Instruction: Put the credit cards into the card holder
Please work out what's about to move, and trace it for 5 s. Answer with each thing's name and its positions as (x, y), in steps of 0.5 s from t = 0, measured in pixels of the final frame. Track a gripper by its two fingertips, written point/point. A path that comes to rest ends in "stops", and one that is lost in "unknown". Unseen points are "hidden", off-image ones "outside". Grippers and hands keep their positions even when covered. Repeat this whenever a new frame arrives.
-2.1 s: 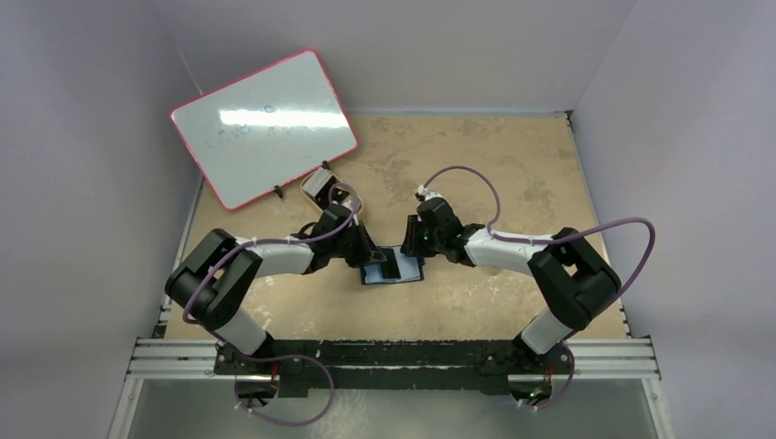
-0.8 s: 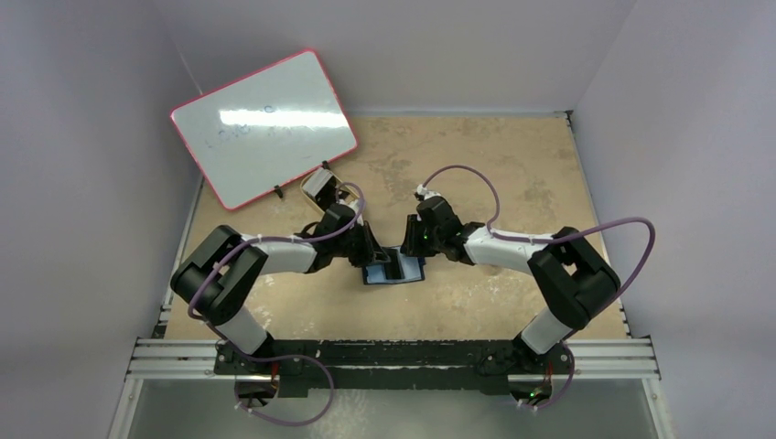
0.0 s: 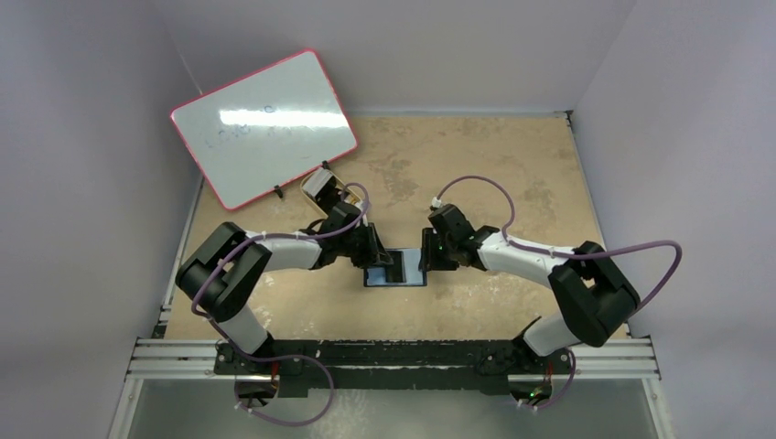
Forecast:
blue card holder: (395, 267) (395, 267) (389, 266) (381, 263) (376, 262) (376, 260) (381, 260) (380, 259) (380, 259) (387, 258) (388, 258)
robot's left gripper: (388, 263)/(392, 261) (391, 262)/(393, 261) (392, 260)/(397, 258) (382, 257)/(392, 255) (377, 254)/(388, 252) (377, 249)/(390, 246) (374, 246)/(388, 243) (378, 251)/(391, 248) (385, 255)/(396, 251) (387, 252)/(398, 247) (365, 219)/(380, 217)
robot's right gripper: (421, 267)/(431, 267) (419, 268)/(428, 268) (415, 267)/(423, 268) (413, 268)/(421, 268) (413, 268)/(420, 268) (410, 267)/(417, 267) (408, 266)/(415, 266) (406, 265)/(413, 265) (403, 262)/(410, 262) (414, 258)/(424, 258) (414, 250)/(425, 251)

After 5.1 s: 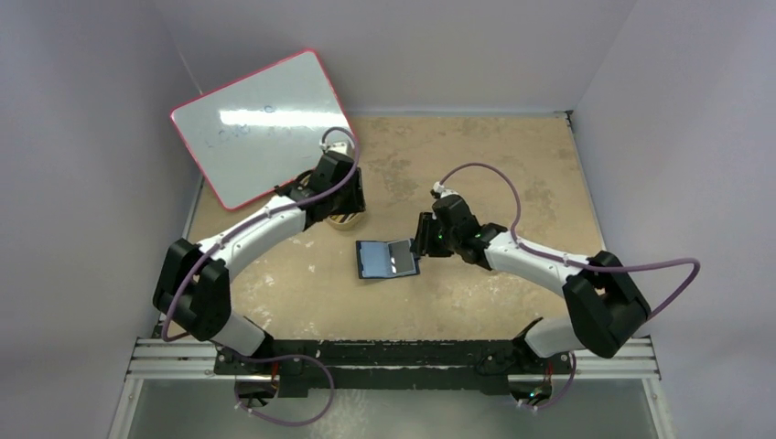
black credit card with chip: hidden hidden hidden hidden hidden hidden hidden (324, 190) (341, 194) (386, 213) (388, 209)
robot's left gripper: (347, 205)/(364, 204) (317, 180)/(339, 186) (309, 172)/(329, 181) (304, 175)/(323, 185) (305, 176)/(323, 187) (308, 178)/(319, 185) (313, 179)/(317, 182) (324, 175)/(326, 176) (352, 187)/(354, 187) (382, 211)/(383, 211) (382, 208)/(382, 208)
robot's right gripper: (412, 248)/(423, 248) (410, 243)/(421, 243) (410, 241)/(422, 241) (409, 240)/(421, 240) (409, 239)/(421, 239) (408, 241)/(420, 240) (408, 242)/(420, 241) (404, 242)/(416, 241) (399, 215)/(409, 213) (399, 206)/(406, 205) (396, 203)/(403, 202)

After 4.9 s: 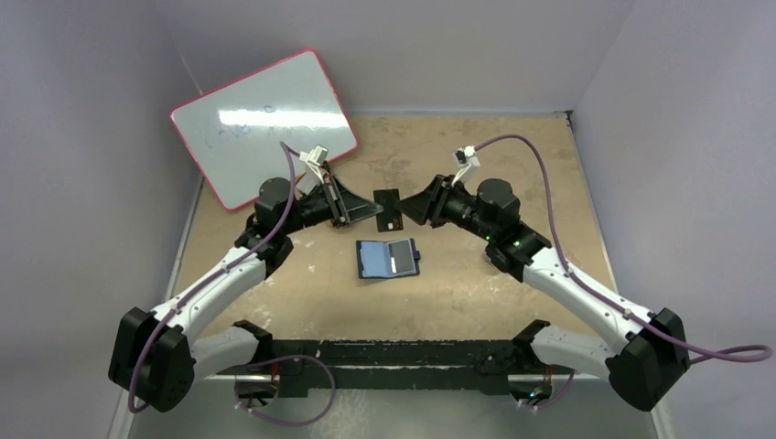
black credit card with chip: (388, 210) (388, 207) (393, 216) (394, 243) (397, 250) (399, 251) (398, 255) stops
robot's left gripper: (381, 207)/(382, 207) (382, 206)/(382, 205) (364, 227)/(372, 222) (350, 260)/(360, 254) (354, 261)/(361, 257) (358, 260)/(359, 260) stops
robot's right gripper: (396, 203)/(404, 202) (396, 203)/(397, 203) (400, 210)/(400, 210) (399, 238)/(399, 238) (401, 242)/(401, 242) (403, 243)/(403, 243) (401, 248)/(401, 248) stops

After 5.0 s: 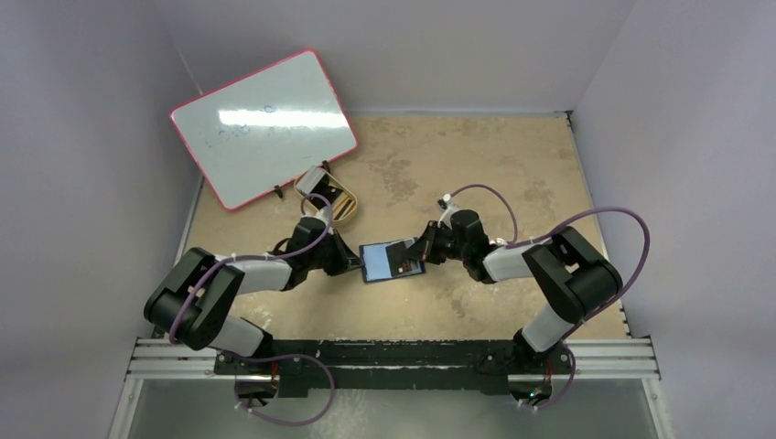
robot's right gripper: (404, 252)/(404, 252) (407, 249)/(407, 249) (406, 249)/(406, 249) (404, 249)/(404, 249) (403, 249)/(403, 249) (404, 251)/(404, 251) (402, 253)/(402, 253) (399, 250)/(399, 250) (394, 251)/(397, 251) (397, 252)/(403, 253) (389, 258)/(394, 258)

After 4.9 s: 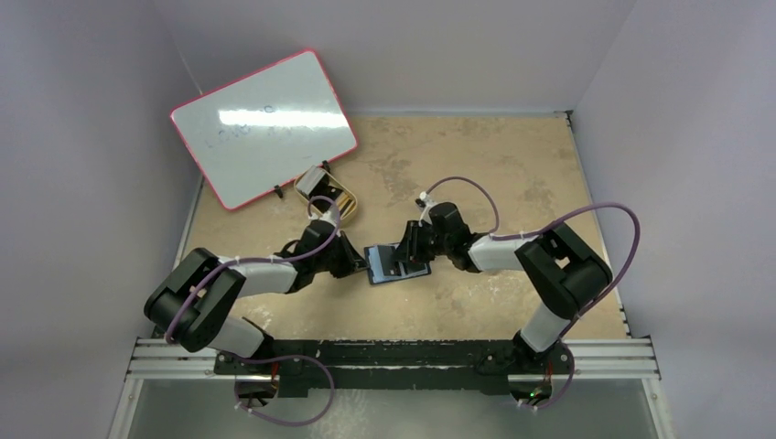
robot's left gripper: (368, 265)/(369, 264) (368, 265)/(369, 264) (366, 265)/(367, 265) (365, 249)/(371, 247) (368, 250)/(376, 246) (372, 249)/(380, 244) (370, 255)/(379, 250) (374, 255)/(383, 250) (382, 251)/(388, 244) (382, 254)/(387, 247) (372, 255)/(380, 249)

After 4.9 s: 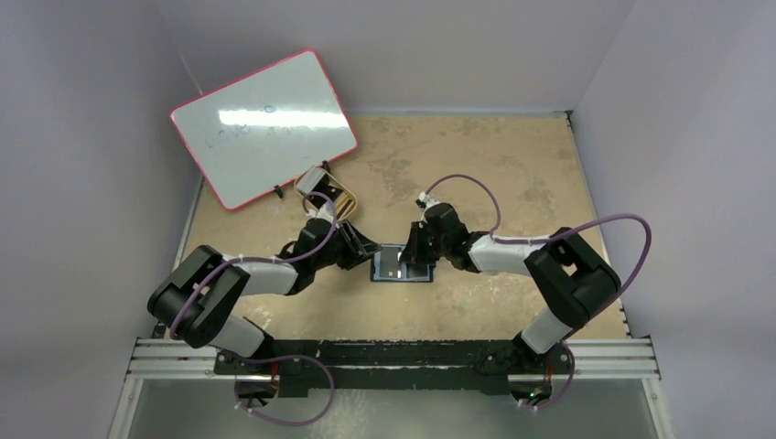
black credit card with chip: (389, 263) (389, 263) (388, 262) (388, 261) (390, 260) (393, 260) (388, 258) (403, 256) (409, 259) stops
robot's left gripper: (373, 253)/(381, 247) (373, 256)/(381, 250) (376, 253)/(384, 246) (376, 255)/(384, 249) (381, 254)/(388, 249) (386, 254)/(387, 253) (382, 249)/(384, 248) (405, 253)/(410, 250) (394, 246)/(402, 243) (330, 194)/(350, 191) (315, 180)/(337, 184)
robot's right gripper: (401, 257)/(402, 257) (401, 257)/(401, 257) (401, 256)/(401, 256) (400, 256)/(401, 256) (399, 256)/(400, 256) (400, 256)/(402, 256) (408, 256)/(410, 256) (414, 250)/(417, 250) (419, 241)/(424, 241) (413, 243)/(420, 243) (411, 240)/(418, 240)

